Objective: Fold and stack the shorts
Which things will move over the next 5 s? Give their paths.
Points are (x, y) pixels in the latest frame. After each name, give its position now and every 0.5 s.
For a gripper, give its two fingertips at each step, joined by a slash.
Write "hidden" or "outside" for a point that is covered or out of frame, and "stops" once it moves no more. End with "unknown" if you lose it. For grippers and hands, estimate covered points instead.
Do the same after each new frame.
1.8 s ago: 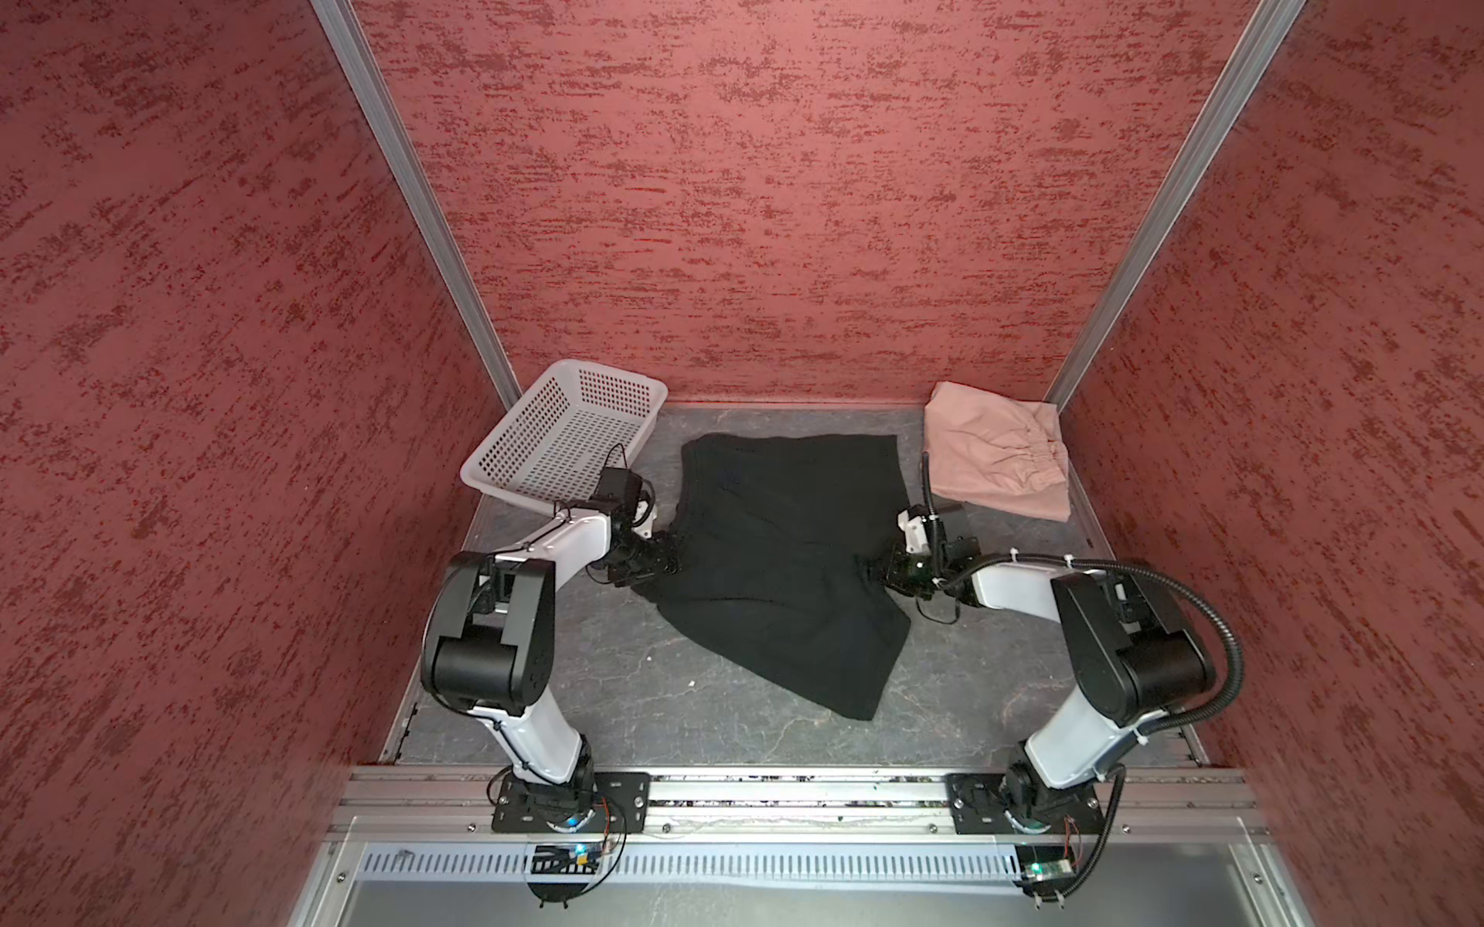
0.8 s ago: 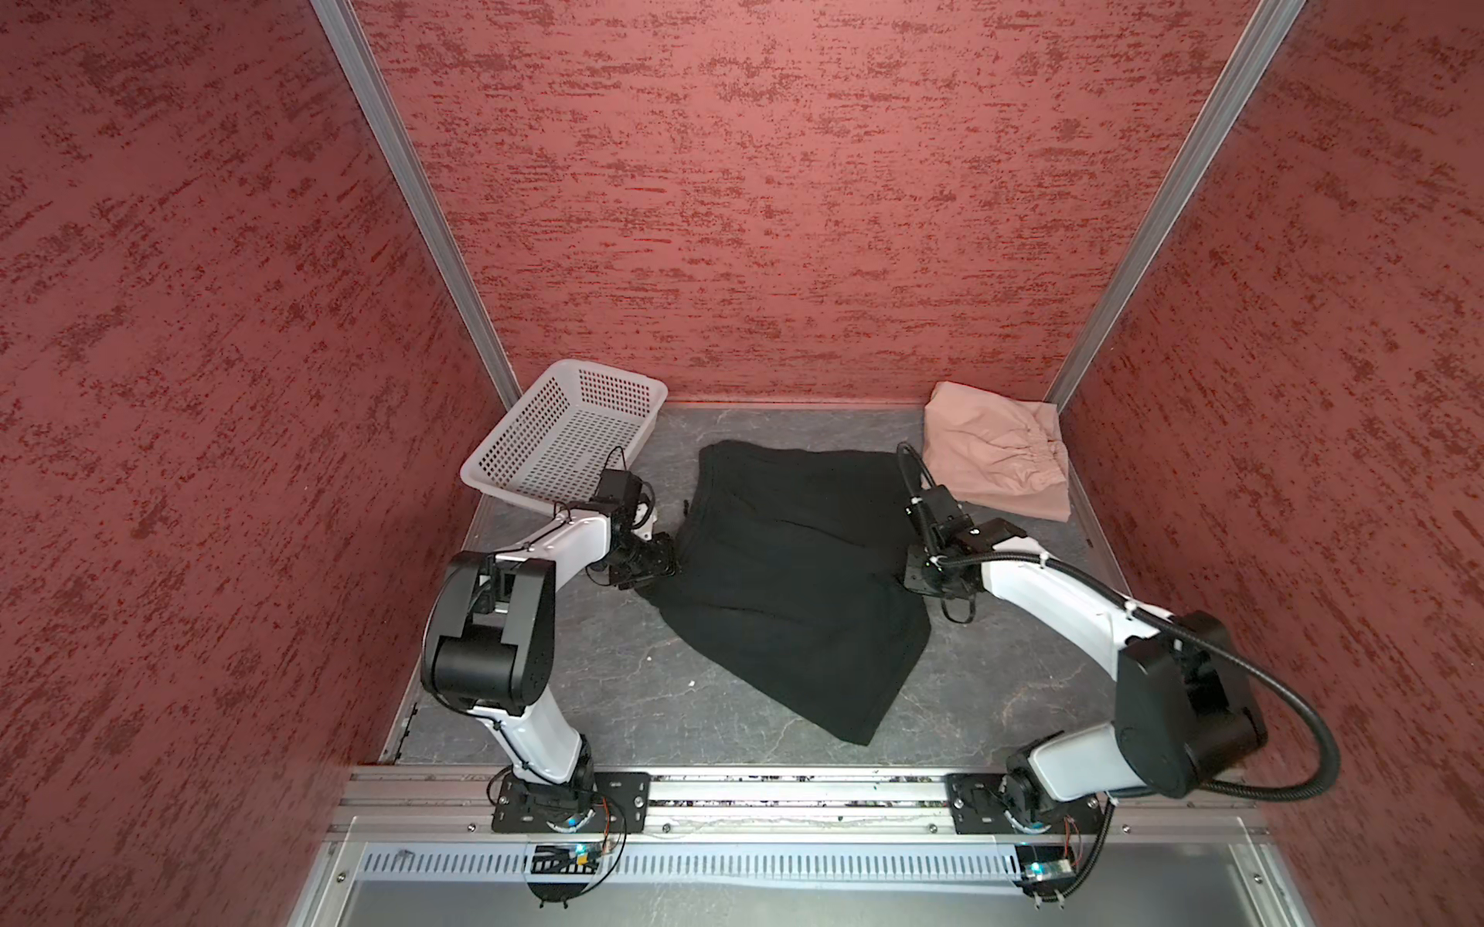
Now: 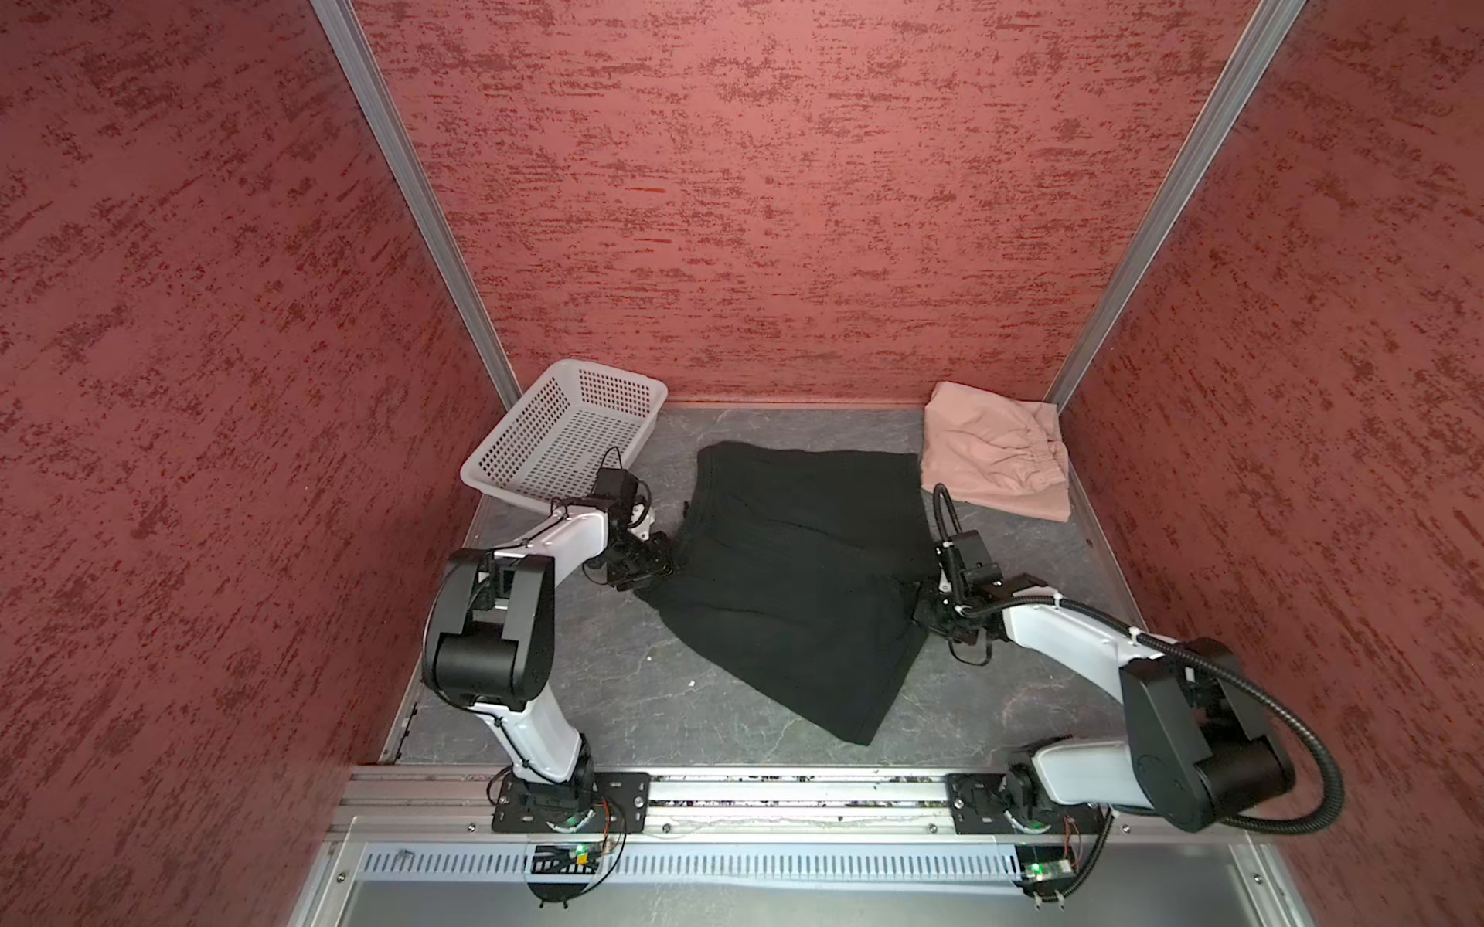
robot's left gripper: (651, 582)/(680, 573) (650, 583)/(679, 574) (651, 583)/(679, 573) (650, 586)/(679, 576) (639, 574)/(682, 562) (634, 598)/(679, 581) (641, 640)/(683, 615) (642, 541)/(693, 525) (624, 613)/(673, 589) (632, 607)/(674, 582) (642, 602)/(673, 584)
robot's right gripper: (911, 613)/(927, 621) (905, 589)/(932, 606) (916, 606)/(916, 606) (920, 582)/(924, 584) (915, 565)/(948, 579) (889, 543)/(922, 557) (854, 492)/(881, 503) (883, 496)/(915, 505) (889, 657)/(923, 671) (874, 696)/(904, 713) (900, 694)/(900, 694)

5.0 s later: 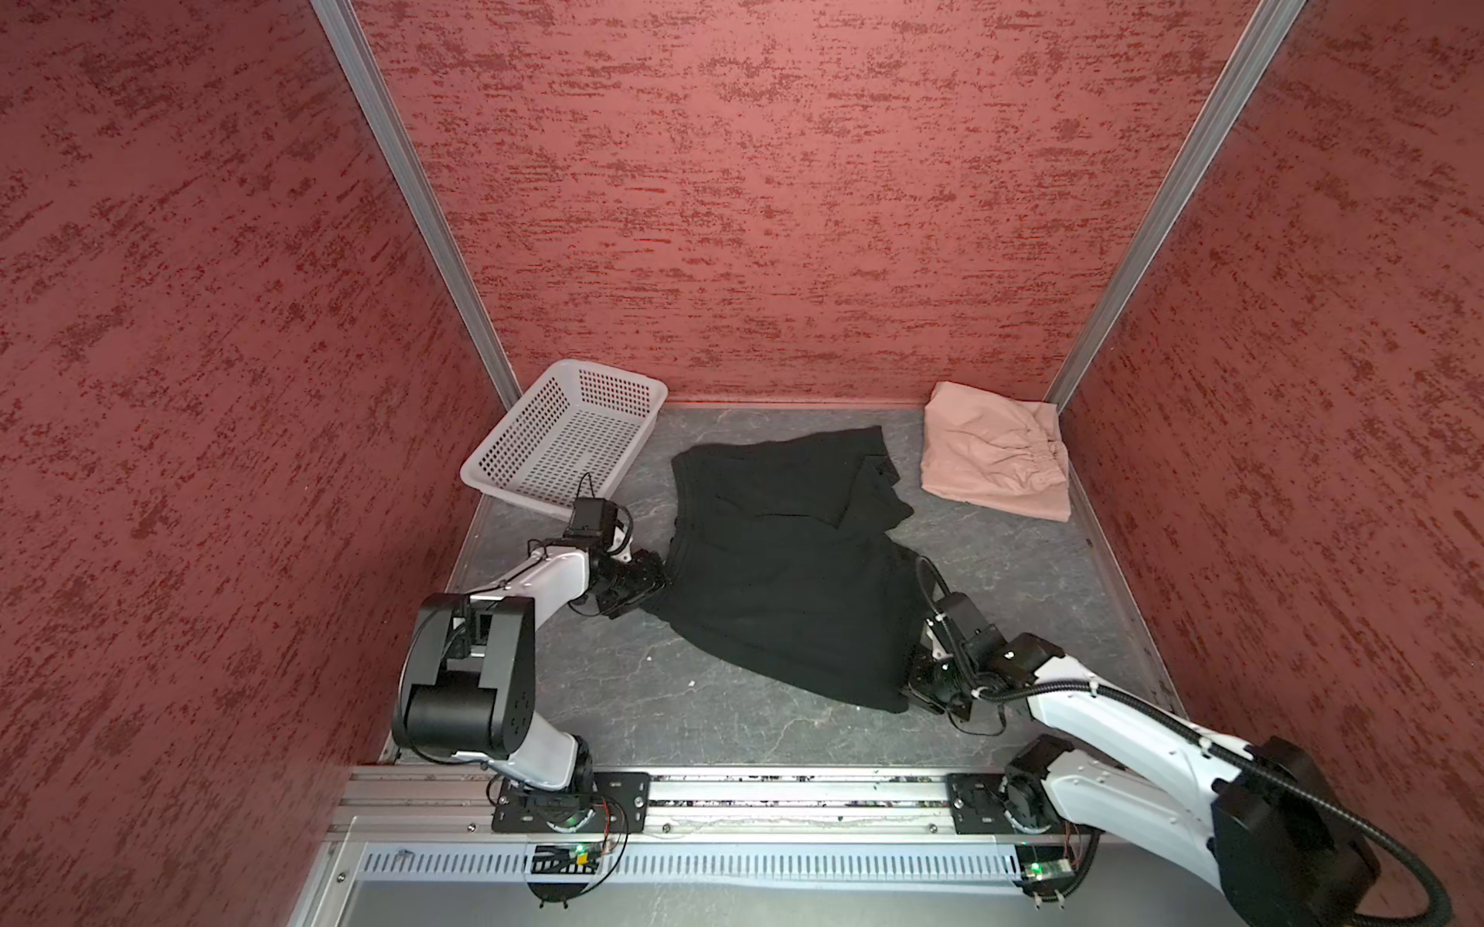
black shorts: (791, 559) (791, 559) (781, 563) (768, 577) (760, 555) (758, 542) (760, 545) (770, 566) (763, 552) (754, 535) (746, 533)
robot's left gripper: (643, 602)/(674, 584) (666, 604)/(673, 600) (651, 603)/(653, 601) (631, 607)/(634, 606) (622, 578)/(625, 576) (620, 541)/(623, 540) (627, 577)/(630, 576) (624, 619)/(627, 618) (614, 574)/(617, 573) (624, 521)/(627, 520) (592, 480)/(645, 467)
robot's right gripper: (900, 693)/(901, 693) (901, 684)/(901, 684) (910, 670)/(910, 671) (925, 636)/(926, 636) (916, 553)/(917, 553) (882, 491)/(883, 491) (928, 537)/(928, 537) (965, 562)/(965, 562) (891, 502)/(892, 502) (840, 445)/(841, 445) (839, 459)/(863, 458)

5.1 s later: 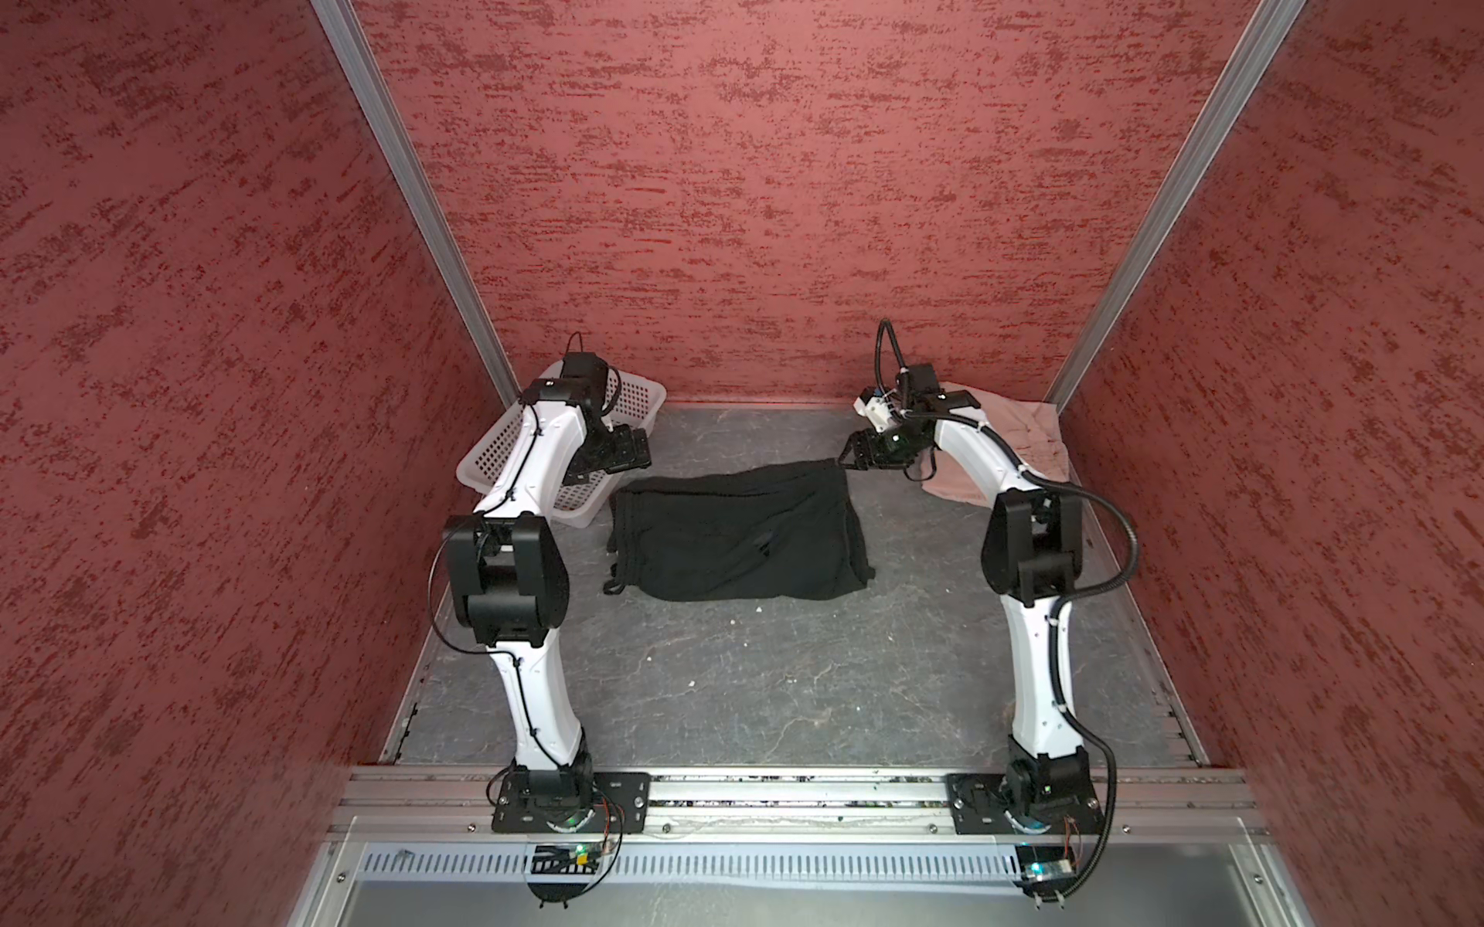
black shorts: (744, 533) (744, 533) (744, 533) (750, 535) (774, 547) (802, 562) (816, 568) (824, 575) stops
robot's left gripper: (590, 478)/(644, 465) (597, 554)/(652, 536) (603, 561)/(656, 541) (602, 563)/(656, 543) (619, 561)/(673, 546) (660, 545)/(709, 547) (705, 535)/(733, 542) (729, 534)/(736, 536) (746, 512)/(751, 514) (737, 530)/(742, 531) (731, 534)/(737, 535)
robot's right gripper: (841, 463)/(867, 462) (848, 549)/(883, 549) (836, 554)/(870, 559) (852, 562)/(853, 562) (894, 599)/(894, 599) (920, 606)/(920, 606) (930, 604)/(930, 604) (935, 615)/(951, 622) (930, 573)/(950, 581) (918, 571)/(932, 578) (918, 561)/(919, 561)

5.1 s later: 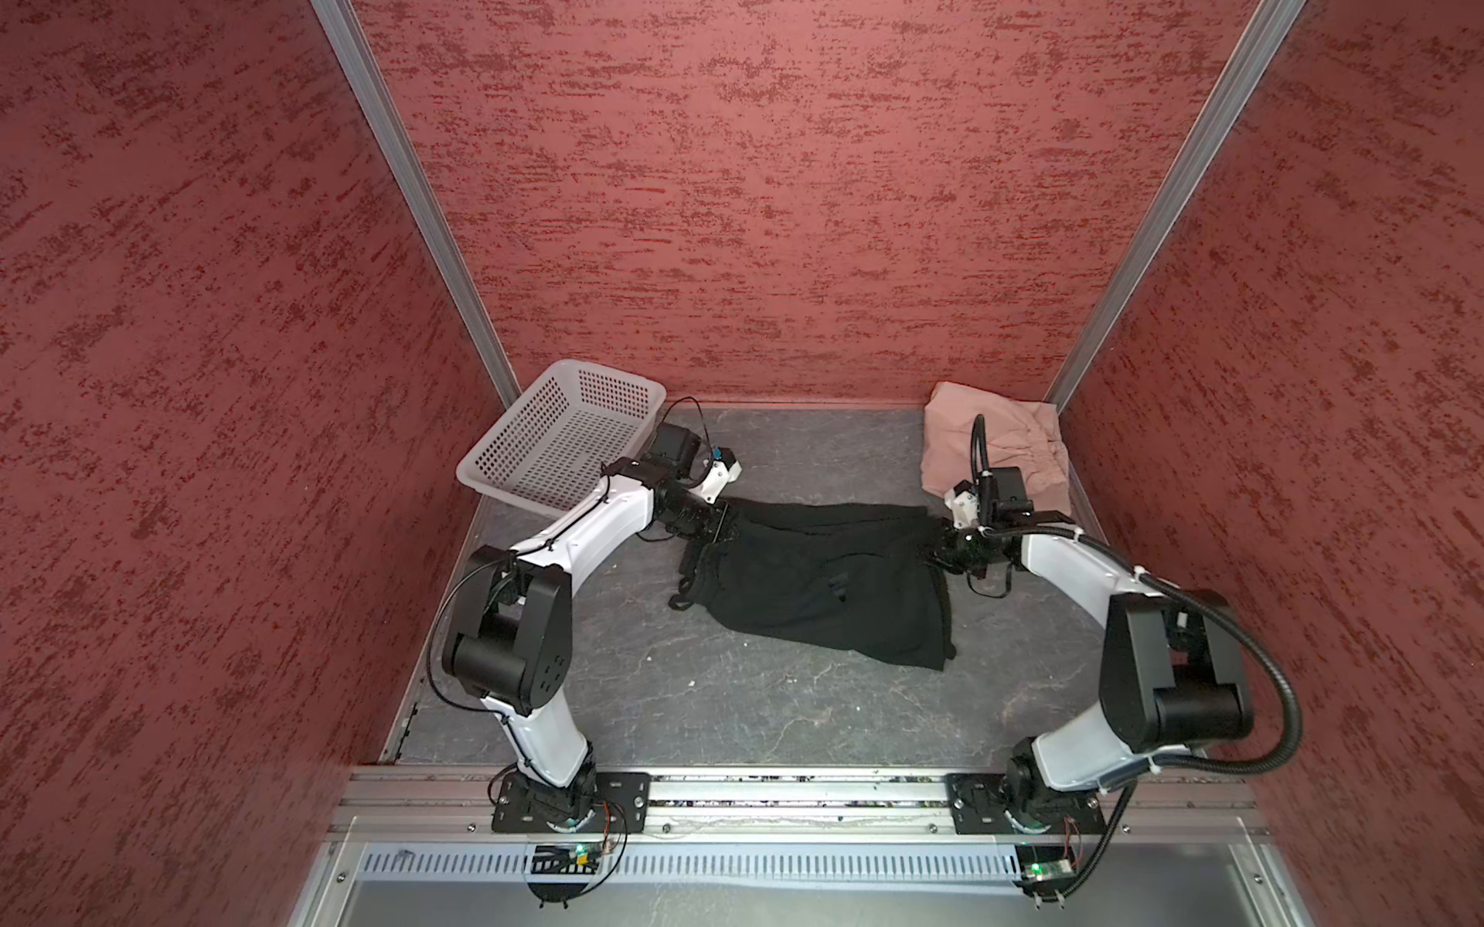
robot's left gripper: (730, 534)/(736, 535) (717, 522)/(723, 524) (709, 493)/(720, 495) (685, 476)/(728, 480) (721, 481)/(767, 491) (708, 522)/(752, 526) (687, 524)/(732, 521) (631, 567)/(673, 539) (574, 568)/(612, 532) stops
robot's right gripper: (920, 554)/(921, 554) (941, 531)/(941, 531) (954, 502)/(955, 502) (942, 510)/(943, 510) (920, 490)/(945, 500) (893, 512)/(899, 515) (903, 510)/(915, 517) (779, 547)/(809, 530) (712, 598)/(743, 552) (703, 593)/(727, 546) (707, 561)/(710, 556)

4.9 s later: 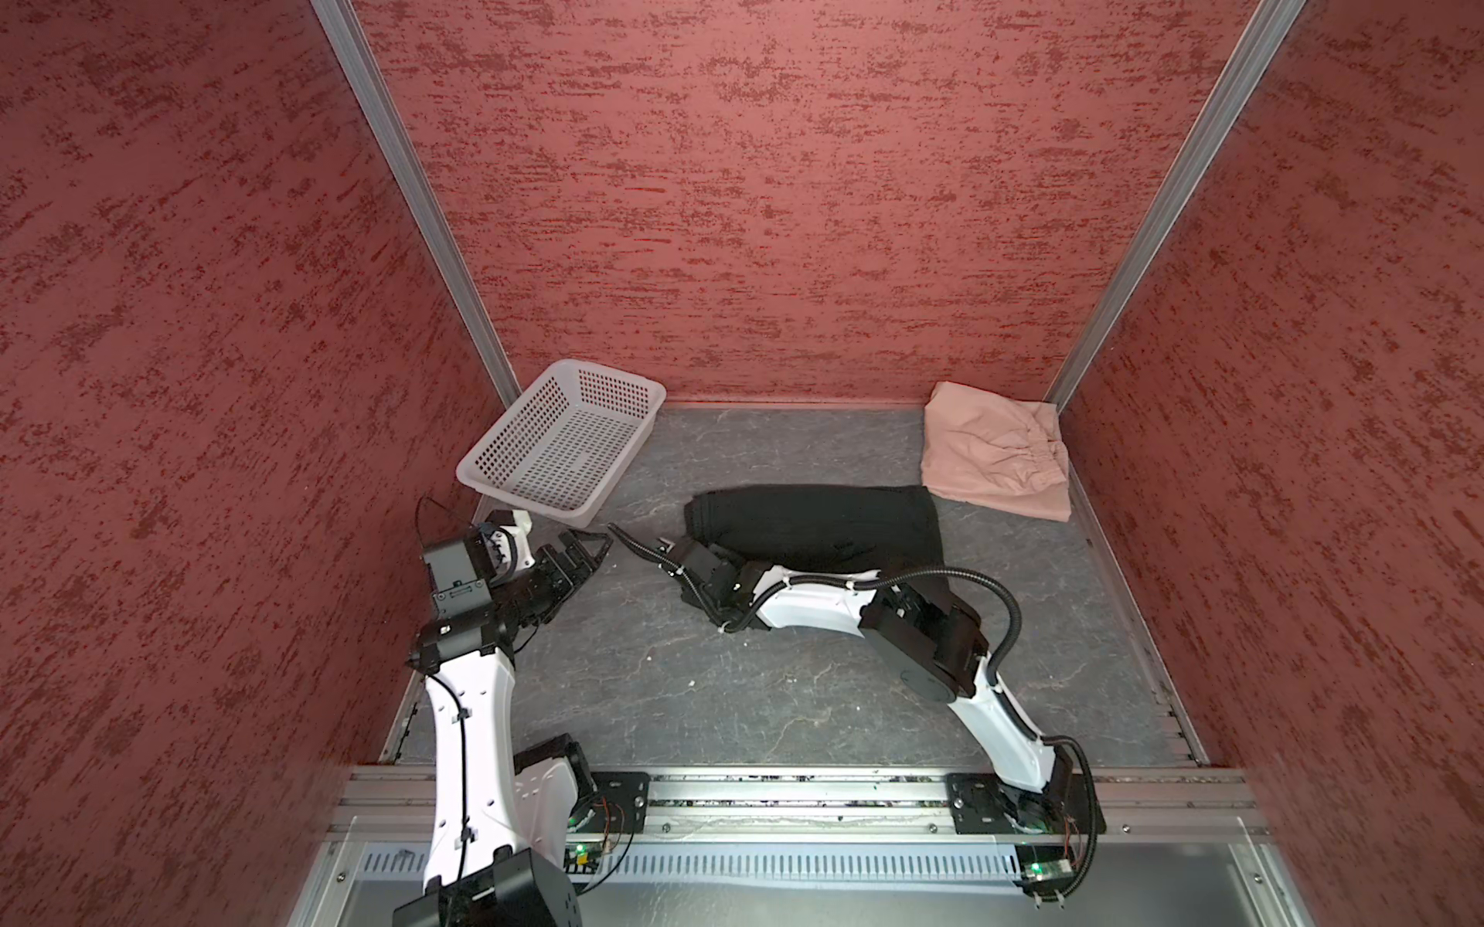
black shorts: (823, 549) (835, 552) (836, 553) (838, 554) (839, 554) (818, 569) (791, 589) (774, 601) stops
robot's left gripper: (576, 575)/(609, 539) (618, 598)/(648, 564) (664, 594)/(685, 558) (693, 581)/(713, 544) (706, 584)/(728, 549) (719, 569)/(725, 560) (696, 558)/(705, 553) (665, 548)/(676, 544) (684, 545)/(697, 542) (737, 546)/(749, 546) (782, 561)/(794, 562)
robot's right gripper: (702, 569)/(712, 551) (720, 569)/(726, 565) (714, 578)/(719, 574) (712, 577)/(717, 573) (710, 579)/(715, 574) (706, 596)/(724, 579) (768, 540)/(777, 536) (705, 603)/(710, 601) (782, 540)/(791, 539) (830, 602)/(832, 602) (827, 590)/(841, 593)

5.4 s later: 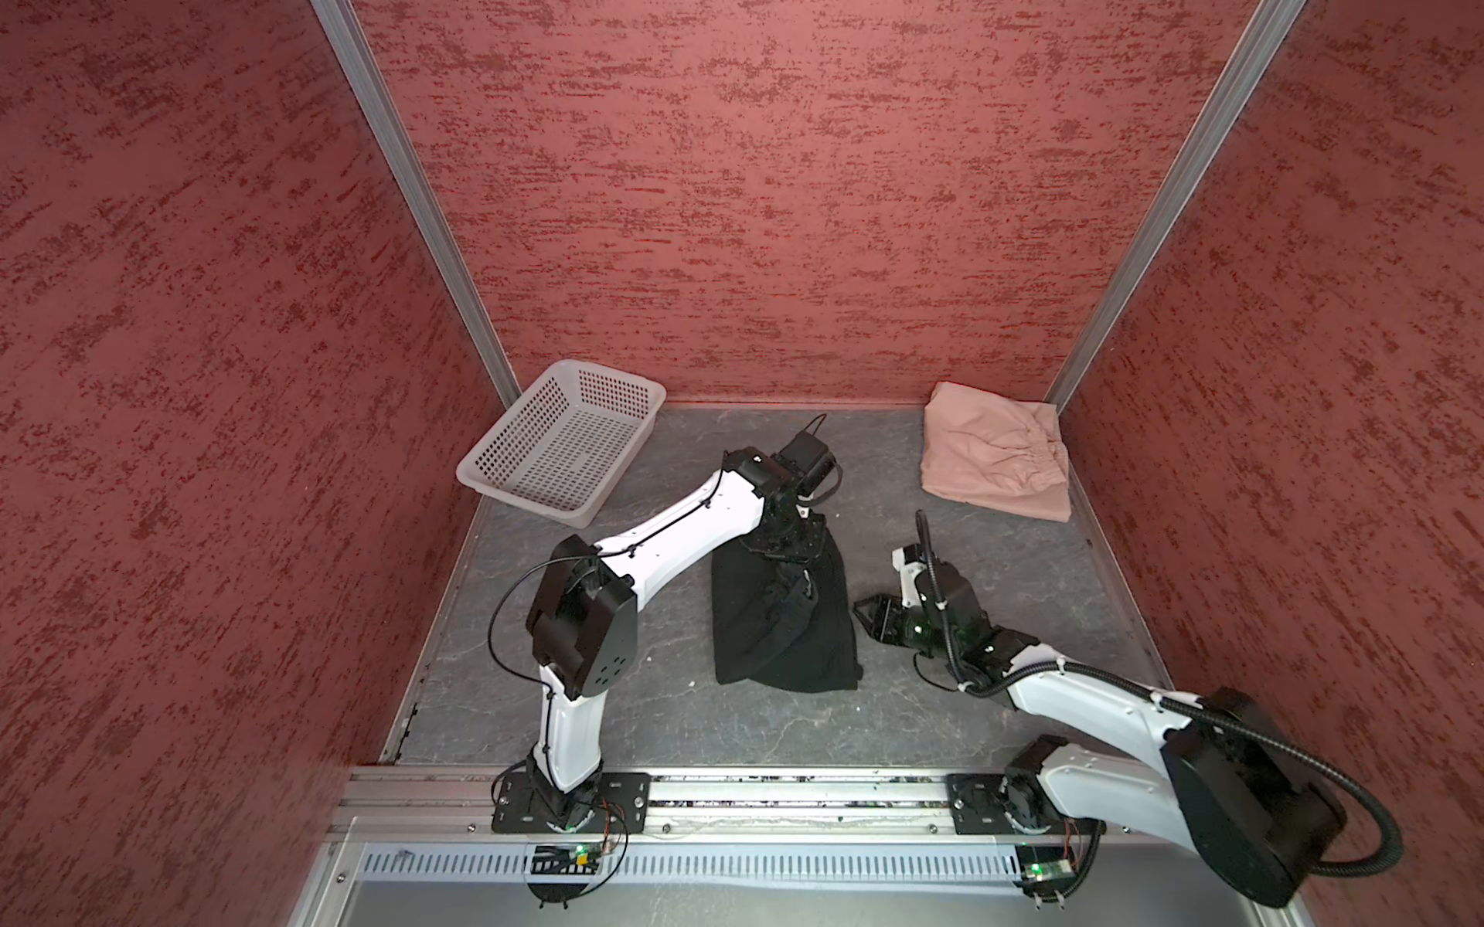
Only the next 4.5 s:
black shorts: (784, 605) (790, 601) (789, 607) (792, 605) (806, 587) (812, 578) (812, 577) (813, 577) (807, 584) (802, 589)
robot's left gripper: (797, 559)/(810, 560) (795, 540)/(854, 548) (682, 600)/(737, 589) (716, 605)/(762, 592) (725, 619)/(770, 608) (727, 542)/(774, 539) (713, 620)/(761, 610) (727, 614)/(773, 606) (734, 572)/(777, 565) (719, 551)/(764, 545)
robot's right gripper: (854, 605)/(869, 609) (884, 577)/(899, 581) (817, 628)/(830, 626) (826, 623)/(843, 623) (841, 602)/(860, 607) (830, 549)/(858, 551) (851, 545)/(892, 548) (847, 546)/(880, 552) (835, 579)/(861, 586) (844, 589)/(876, 604)

